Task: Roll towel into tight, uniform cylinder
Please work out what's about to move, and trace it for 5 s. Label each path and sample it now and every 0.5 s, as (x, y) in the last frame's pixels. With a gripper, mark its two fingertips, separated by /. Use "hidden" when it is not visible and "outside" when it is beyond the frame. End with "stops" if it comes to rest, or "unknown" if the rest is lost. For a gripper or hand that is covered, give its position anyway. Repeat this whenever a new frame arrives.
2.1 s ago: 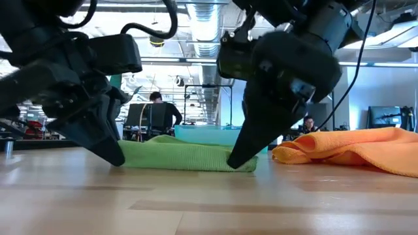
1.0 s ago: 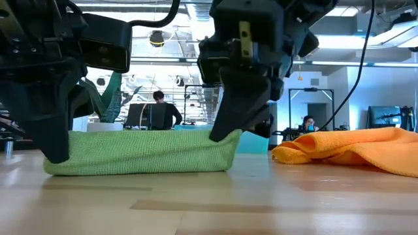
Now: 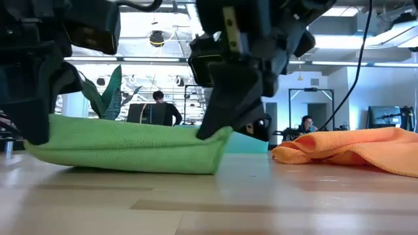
green microfiber towel: (131, 146) (137, 144) (146, 146) (156, 152) (159, 150) (159, 147) (159, 147) (160, 151) (161, 154) stops
left gripper: (39, 144)/(48, 134) (42, 142)/(51, 132) (53, 142)/(60, 131) (65, 144)/(71, 133) (59, 146)/(65, 137) (65, 139)/(73, 132) (111, 118)/(117, 113) (117, 126)/(123, 122) (112, 141)/(119, 137) (108, 153)/(116, 150) (108, 154)/(116, 150)
right gripper: (200, 139)/(209, 133) (208, 134)/(216, 129) (216, 139)/(224, 134) (220, 153)/(231, 148) (221, 158)/(234, 154) (221, 158)/(234, 154) (221, 158)/(234, 154) (219, 158)/(232, 154) (217, 158)/(230, 155) (217, 154)/(229, 150) (227, 132)/(232, 125)

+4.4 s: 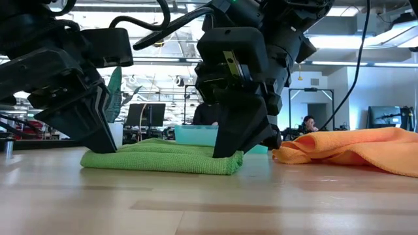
green microfiber towel: (162, 157) (163, 155) (163, 153) (163, 152) (163, 153) (160, 154) (159, 154) (159, 154) (158, 154) (157, 153) (153, 151)
left gripper: (108, 153)/(116, 150) (108, 154)/(116, 150) (108, 154)/(116, 151) (108, 154)/(116, 151) (108, 154)/(116, 151) (109, 154)/(117, 150) (120, 137)/(127, 133) (134, 117)/(140, 112) (135, 127)/(141, 123) (130, 150)/(136, 147) (137, 142)/(142, 137)
right gripper: (216, 159)/(229, 155) (225, 136)/(231, 130) (234, 113)/(234, 105) (225, 99)/(223, 91) (200, 134)/(197, 127) (190, 149)/(192, 145) (190, 151)/(193, 147) (192, 152)/(195, 148) stops

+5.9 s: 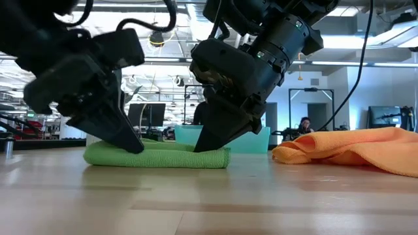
left gripper: (138, 153)/(144, 149) (133, 158)/(140, 154) (133, 158)/(140, 155) (133, 158)/(140, 155) (133, 158)/(140, 155) (133, 158)/(140, 155) (133, 158)/(140, 155) (133, 158)/(140, 155) (132, 146)/(138, 142) (130, 130)/(136, 126) (122, 117)/(128, 111)
right gripper: (196, 153)/(199, 149) (194, 150)/(196, 145) (208, 123)/(206, 116) (241, 87)/(238, 79) (269, 80)/(266, 75) (214, 58)/(210, 52) (221, 105)/(209, 94) (210, 153)/(201, 136) (208, 162)/(203, 147) (209, 163)/(208, 151) (210, 164)/(212, 154)

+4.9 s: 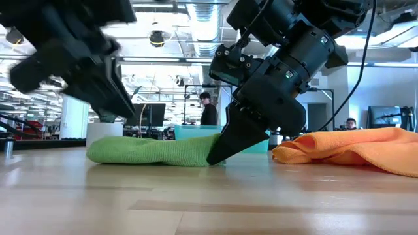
green microfiber towel: (157, 151) (157, 151) (157, 151) (158, 152) (160, 153) (164, 156) (166, 160) (170, 159) (177, 158) (178, 158) (183, 153)
left gripper: (129, 118)/(135, 114) (100, 119)/(109, 107) (100, 145)/(114, 128) (101, 165)/(116, 150) (99, 165)/(106, 153) (56, 161)/(61, 149) (0, 144)/(5, 133) (9, 101)/(11, 95) (48, 126)/(60, 117) (74, 187)/(85, 171) (125, 146)/(133, 137)
right gripper: (210, 164)/(212, 154) (210, 164)/(212, 154) (210, 164)/(212, 154) (210, 164)/(212, 154) (216, 167)/(219, 156) (244, 174)/(243, 160) (275, 179)/(269, 163) (271, 177)/(268, 162) (260, 173)/(263, 161) (255, 172)/(261, 161) (255, 172)/(261, 161)

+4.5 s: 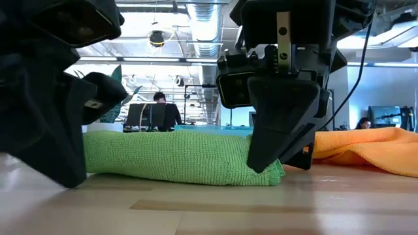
green microfiber towel: (178, 158) (183, 153) (200, 155) (217, 157) (222, 156) (224, 153) (226, 151) (225, 153) stops
left gripper: (74, 187)/(85, 171) (125, 146)/(133, 137) (139, 152)/(147, 145) (153, 157)/(162, 154) (157, 159)/(167, 155) (159, 159)/(168, 155) (160, 159)/(170, 155) (160, 159)/(170, 155) (169, 145)/(178, 141) (181, 127)/(187, 123) (192, 109)/(197, 104)
right gripper: (255, 172)/(261, 161) (255, 172)/(261, 161) (253, 172)/(267, 161) (251, 171)/(273, 162) (263, 148)/(282, 140) (278, 120)/(292, 114) (282, 102)/(289, 97) (237, 130)/(234, 119) (234, 142)/(231, 132) (241, 150)/(241, 142) (248, 158)/(251, 153)

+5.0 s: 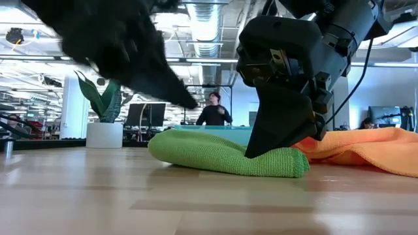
left gripper: (192, 109)/(197, 104) (185, 130)/(192, 126) (178, 151)/(187, 148) (176, 156)/(185, 152) stops
right gripper: (248, 158)/(251, 153) (245, 158)/(250, 153) (243, 157)/(249, 153) (244, 156)/(249, 151) (246, 154)/(250, 150) (260, 151)/(260, 147) (284, 137)/(280, 132) (311, 97)/(302, 89) (314, 123)/(294, 108) (292, 147)/(274, 132) (297, 160)/(280, 143)

